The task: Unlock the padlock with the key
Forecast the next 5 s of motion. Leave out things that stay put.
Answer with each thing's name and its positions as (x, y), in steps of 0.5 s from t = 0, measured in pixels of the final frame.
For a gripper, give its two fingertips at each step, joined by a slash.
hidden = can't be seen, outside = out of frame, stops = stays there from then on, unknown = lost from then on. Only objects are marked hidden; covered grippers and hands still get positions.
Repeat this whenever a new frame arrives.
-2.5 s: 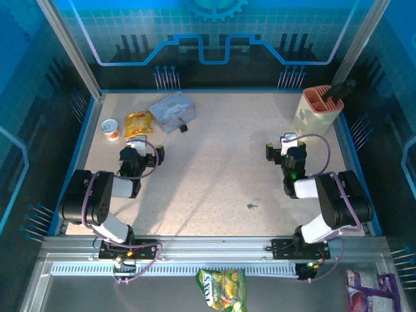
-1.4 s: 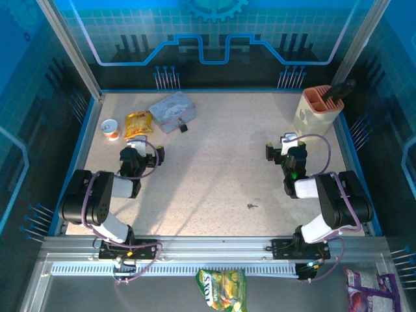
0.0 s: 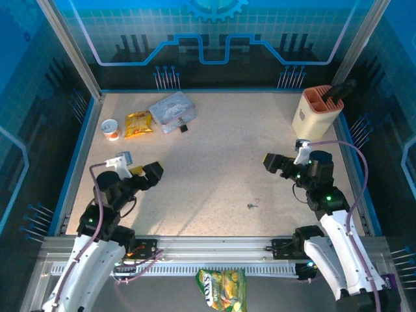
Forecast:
small silver key: (252, 206) (252, 206) hidden hidden hidden hidden hidden hidden (228, 171) (224, 169) (224, 168)
robot's left gripper: (143, 167)/(160, 163) (176, 185)/(195, 193) (172, 183)/(191, 192) (172, 182)/(191, 191) (172, 182)/(191, 191) (172, 182)/(191, 191) (172, 182)/(191, 191) (178, 182)/(196, 193) (202, 173)/(214, 192) (215, 166)/(224, 178) (224, 165)/(229, 173)
robot's right gripper: (267, 155)/(284, 158) (248, 194)/(266, 192) (246, 203)/(259, 201) (246, 204)/(254, 203) (245, 206)/(252, 204) (246, 208)/(251, 206) (246, 205)/(246, 205) (234, 187)/(234, 187) (230, 169)/(230, 169) (226, 167)/(226, 167) (227, 164)/(227, 164)

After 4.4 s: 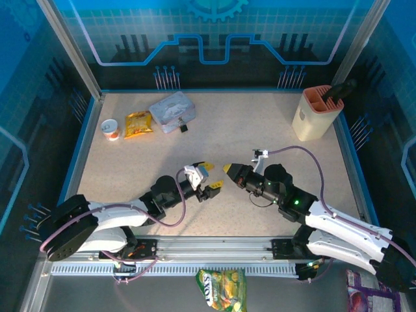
small silver key: (224, 169) (224, 168) (224, 167) (224, 168) (224, 168) (220, 170) (218, 173) (218, 176) stops
robot's left gripper: (214, 167)/(223, 181) (223, 164)/(229, 173) (225, 167)/(229, 173) (228, 169)/(230, 172) (227, 169)/(227, 169) (218, 168)/(218, 168) (213, 167)/(213, 167) (210, 167)/(209, 167) (215, 175)/(215, 175) stops
robot's right gripper: (226, 167)/(226, 167) (227, 165)/(227, 165) (226, 164)/(226, 164) (226, 165)/(226, 165) (226, 165)/(226, 165) (229, 165)/(233, 168) (236, 170)/(240, 173) (234, 179)/(238, 183) (226, 179)/(230, 182) (219, 180)/(222, 182) (220, 181)/(220, 181)

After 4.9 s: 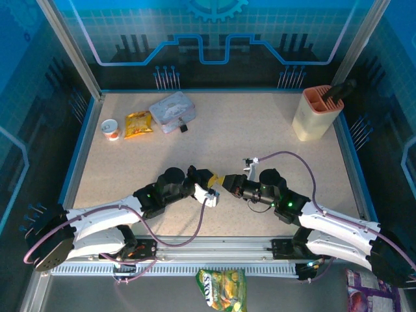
small silver key: (218, 178) (218, 177) (217, 176) (216, 175) (214, 175) (214, 174) (209, 171) (211, 171) stops
robot's left gripper: (216, 175)/(216, 175) (214, 170)/(214, 176) (193, 152)/(202, 160) (210, 166)/(215, 169) (213, 169)/(215, 171) (216, 170)/(216, 170) (202, 161)/(202, 161) (211, 167)/(211, 167) (216, 165)/(216, 165) stops
robot's right gripper: (220, 180)/(220, 181) (221, 180)/(221, 180) (224, 176)/(224, 176) (218, 178)/(219, 178) (217, 178)/(217, 178) (217, 177)/(217, 177) (224, 171)/(234, 166) (218, 178)/(223, 172) (217, 174)/(218, 171) stops

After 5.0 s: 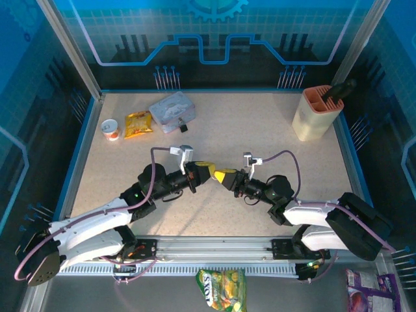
small silver key: (214, 172) (227, 173) (239, 174) (252, 174) (250, 180) (250, 181) (249, 181) (247, 183) (248, 186) stops
small black padlock: (183, 127) hidden hidden hidden hidden hidden hidden hidden hidden hidden (205, 182)
light blue tin box: (172, 112) (172, 112) (172, 112) (172, 112) (172, 112) (172, 112) (172, 113) (178, 124) (188, 147) (195, 162) (198, 164)
robot's left gripper: (215, 166)/(215, 166) (197, 156)/(206, 159) (174, 138)/(187, 133) (174, 130)/(188, 125) (176, 133)/(188, 128) (177, 130)/(186, 126) (178, 130)/(183, 127) (185, 143)/(191, 141) (190, 167)/(196, 166) (199, 185)/(205, 185) (201, 187)/(212, 187)
robot's right gripper: (217, 173)/(217, 173) (227, 165)/(227, 165) (251, 168)/(251, 168) (255, 177)/(255, 177) (251, 183)/(251, 183) (252, 183)/(252, 183) (252, 183)/(252, 183) (251, 185)/(251, 185) (250, 188)/(251, 188) stops

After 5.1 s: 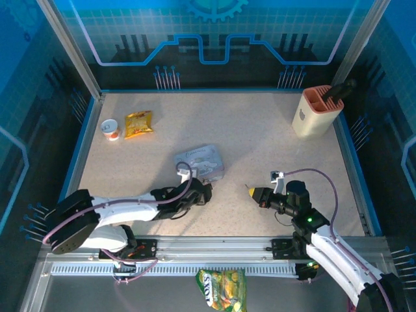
small silver key: (248, 188) (246, 188) (244, 189) (243, 189) (243, 189) (242, 189) (238, 192) (233, 195) (229, 192) (228, 189) (227, 188)
small black padlock: (205, 182) (205, 182) (205, 181) (205, 181) (205, 180) (205, 179) (209, 179) (215, 180) (217, 180) stops
light blue tin box: (199, 164) (199, 164) (199, 164) (199, 164) (200, 163) (200, 162) (202, 162) (205, 163) (207, 163) stops
robot's left gripper: (197, 190)/(208, 190) (204, 190)/(212, 192) (204, 188)/(212, 189) (198, 186)/(208, 186) (202, 186)/(211, 186) (205, 183)/(210, 182) (210, 184)/(212, 183) (214, 183)/(216, 182) (217, 181)/(218, 180) stops
robot's right gripper: (251, 190)/(251, 190) (247, 192)/(247, 192) (245, 191)/(245, 191) (245, 191)/(245, 191) (246, 190)/(246, 190) (245, 191)/(245, 191) (242, 195)/(242, 195) (236, 198)/(236, 198) (231, 195)/(231, 195) (230, 190)/(230, 190) (230, 190)/(230, 190)

